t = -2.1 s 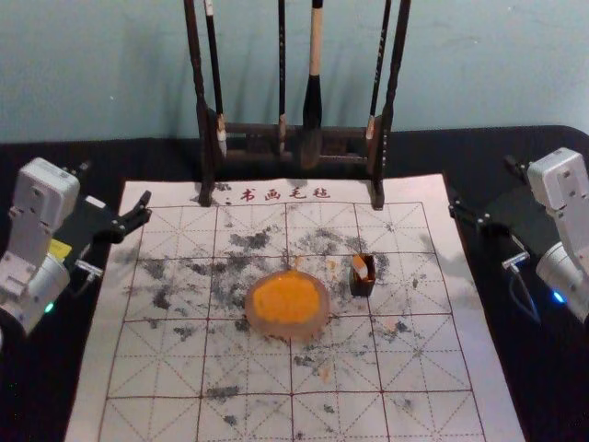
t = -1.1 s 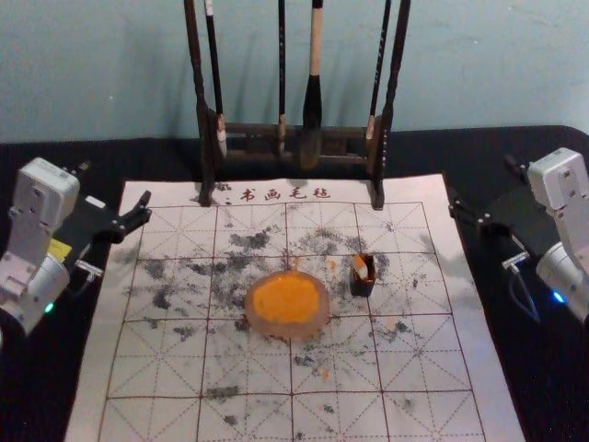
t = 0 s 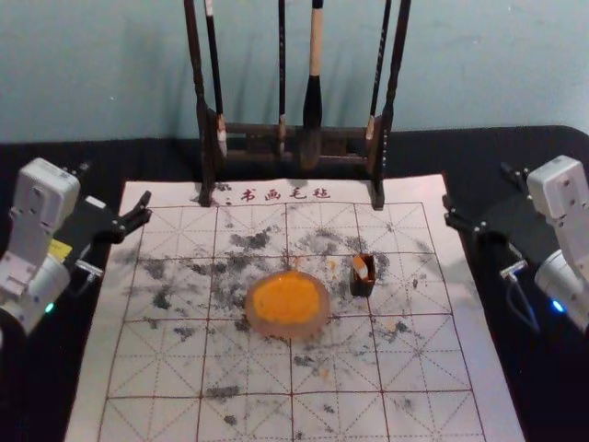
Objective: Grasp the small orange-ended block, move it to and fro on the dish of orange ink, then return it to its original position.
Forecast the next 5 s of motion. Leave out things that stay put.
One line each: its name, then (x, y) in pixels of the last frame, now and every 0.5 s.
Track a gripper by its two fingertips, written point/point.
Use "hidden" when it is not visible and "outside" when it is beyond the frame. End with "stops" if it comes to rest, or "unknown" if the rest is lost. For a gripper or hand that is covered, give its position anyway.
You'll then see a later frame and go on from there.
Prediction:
small orange-ended ink block: (362, 273) (362, 273) (362, 273) (362, 273) (362, 273) (362, 273) (362, 272) (364, 271) (365, 263) (371, 227) (342, 229)
robot's right gripper: (447, 195)/(500, 164) (413, 258)/(461, 217) (374, 305)/(415, 257) (346, 290)/(388, 246) (334, 277)/(377, 235) (335, 278)/(378, 235) (343, 269)/(369, 243) (354, 261)/(362, 253) (356, 255)/(363, 249) (366, 214)/(373, 209) (334, 203)/(339, 198)

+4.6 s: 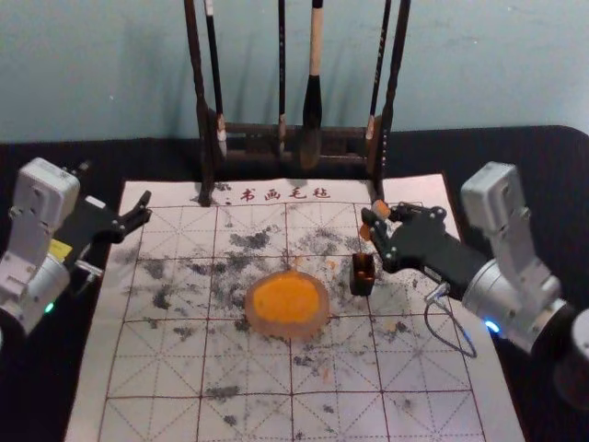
small orange-ended ink block: (373, 220) (334, 231) (299, 244) (288, 264) (285, 269) (288, 268) (293, 273) (297, 282) (290, 290) (280, 293) (278, 282)
robot's right gripper: (367, 208)/(374, 202) (322, 207)/(328, 202) (289, 233)/(294, 226) (276, 257)/(281, 250) (275, 258)/(279, 251) (278, 259)/(283, 253) (289, 262)/(293, 256) (290, 275)/(294, 269) (281, 283)/(285, 276) (271, 287)/(275, 280) (267, 270)/(271, 263)

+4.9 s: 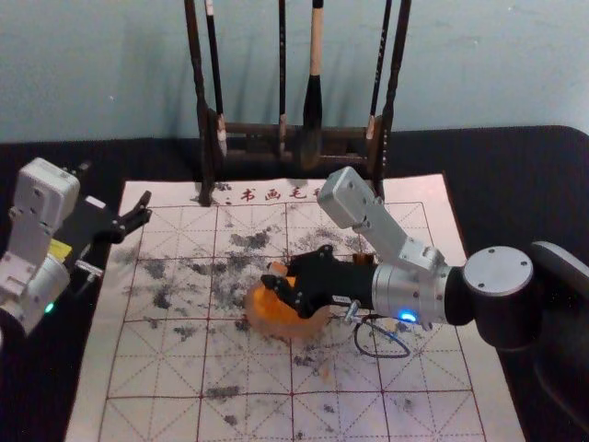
small orange-ended ink block: (274, 283) (291, 278) (307, 273) (309, 287) (298, 291) (284, 288) (285, 276) (295, 273) (302, 280) (294, 290) (281, 290)
robot's right gripper: (265, 274)/(269, 268) (282, 260)/(286, 253) (299, 259)/(303, 253) (302, 283)/(306, 276) (288, 289)/(291, 282) (273, 283)/(277, 276) (273, 269)/(277, 262) (289, 261)/(293, 255) (295, 275)/(299, 268) (285, 286)/(289, 279) (271, 286)/(275, 279)

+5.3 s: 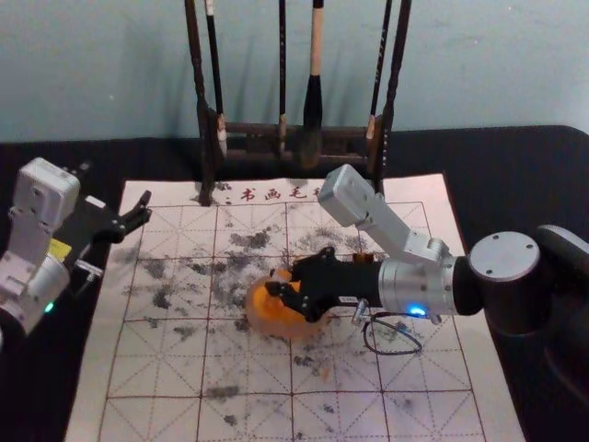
small orange-ended ink block: (277, 288) (284, 279) (292, 273) (298, 260) (314, 237) (369, 250) (382, 250) (377, 253) (373, 255) (367, 259) (365, 262)
robot's right gripper: (268, 283)/(272, 276) (275, 273)/(279, 266) (286, 266)/(290, 260) (289, 254)/(293, 247) (306, 230)/(310, 224) (360, 242)/(365, 236) (376, 243)/(381, 237) (370, 242)/(375, 237) (365, 245)/(370, 239) (361, 252)/(366, 246) (358, 257)/(363, 251)

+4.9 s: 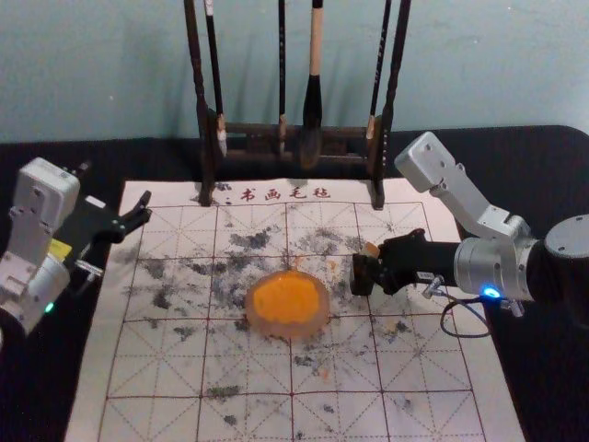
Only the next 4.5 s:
robot's right gripper: (358, 256)/(363, 251) (358, 257)/(363, 251) (351, 263)/(366, 245) (343, 272)/(374, 236) (341, 267)/(375, 229) (364, 166)/(412, 129) (402, 188)/(456, 162) (405, 196)/(458, 171) stops

